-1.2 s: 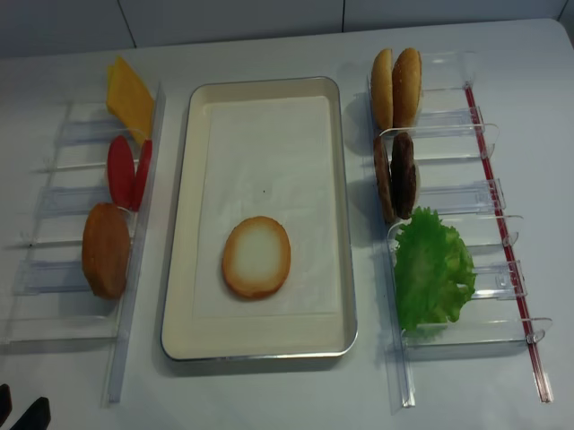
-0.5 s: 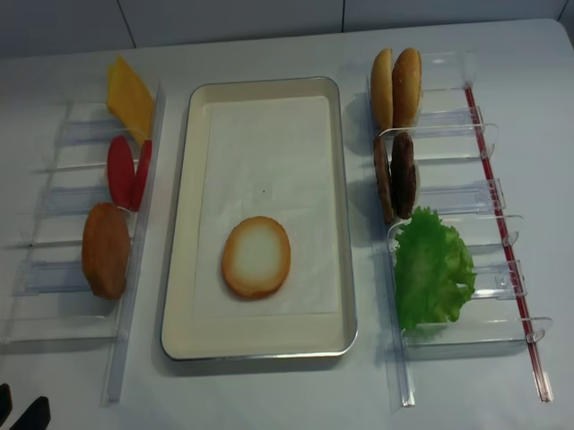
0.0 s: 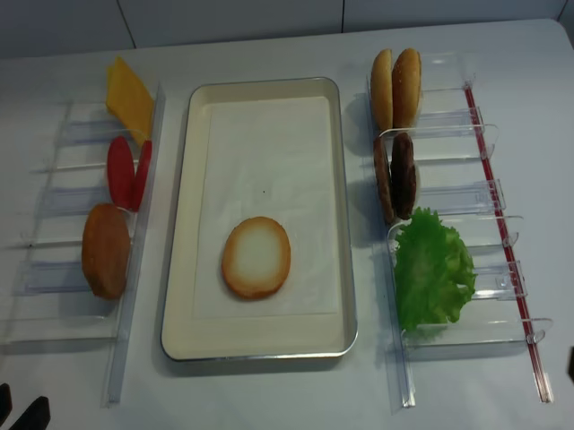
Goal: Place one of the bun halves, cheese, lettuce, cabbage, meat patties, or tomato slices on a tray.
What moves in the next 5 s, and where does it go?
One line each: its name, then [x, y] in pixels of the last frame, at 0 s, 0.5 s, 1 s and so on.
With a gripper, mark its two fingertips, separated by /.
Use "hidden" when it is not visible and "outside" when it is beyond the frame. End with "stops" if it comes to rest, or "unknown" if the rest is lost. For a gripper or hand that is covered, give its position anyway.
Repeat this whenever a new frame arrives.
green lettuce leaf: [423, 268] [423, 268] [423, 268] [423, 268] [417, 269] [408, 270] [335, 252] [256, 242] [228, 241] [239, 248] [249, 255]
right gripper: [570, 360]/[572, 371] [469, 311]/[475, 322] [424, 267]/[433, 277] [388, 258]/[419, 274] [393, 253]/[417, 265] [407, 247]/[415, 252] [340, 228]/[346, 236] [256, 218]/[263, 224] [229, 216]/[235, 222] [246, 222]/[252, 227] [263, 227]/[269, 231]

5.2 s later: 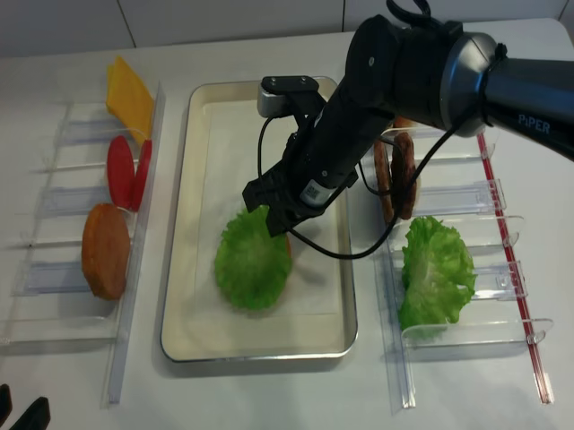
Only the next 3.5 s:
right gripper: [270, 229]/[275, 233] [276, 205]/[297, 197] [282, 179]/[320, 159] [338, 103]/[371, 94] outside outside outside outside

